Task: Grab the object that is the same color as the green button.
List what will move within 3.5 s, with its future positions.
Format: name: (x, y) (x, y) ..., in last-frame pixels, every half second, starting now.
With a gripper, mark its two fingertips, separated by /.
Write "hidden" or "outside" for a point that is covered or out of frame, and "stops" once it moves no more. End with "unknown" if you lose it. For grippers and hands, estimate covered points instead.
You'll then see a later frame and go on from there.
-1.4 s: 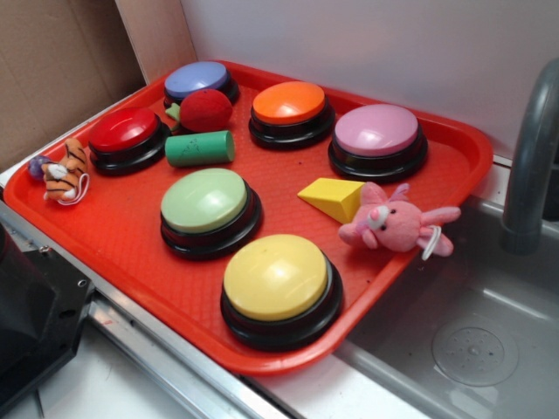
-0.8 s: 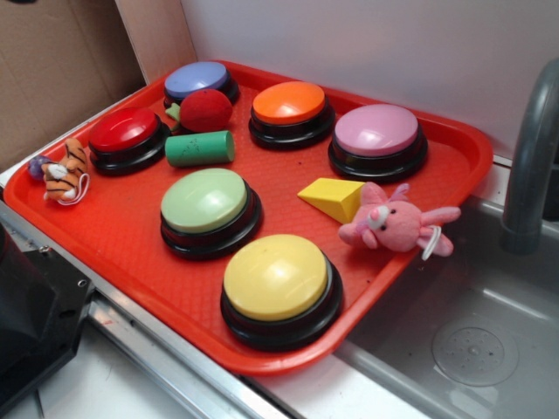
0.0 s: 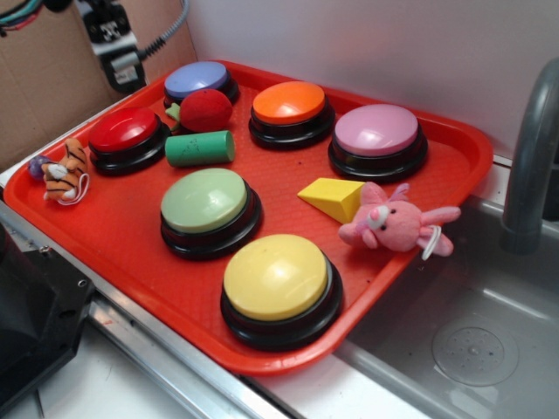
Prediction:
green cylinder block: (200, 148) (200, 148) (200, 148) (201, 148) (199, 150) (181, 116) (153, 60) (130, 15)
robot's right gripper: (116, 49)/(134, 79) (177, 91)/(177, 128) (195, 119)/(192, 156) (204, 141)/(199, 176) (207, 149)/(205, 175) (187, 132)/(190, 155) (155, 72)/(174, 90) (118, 20)/(150, 32)

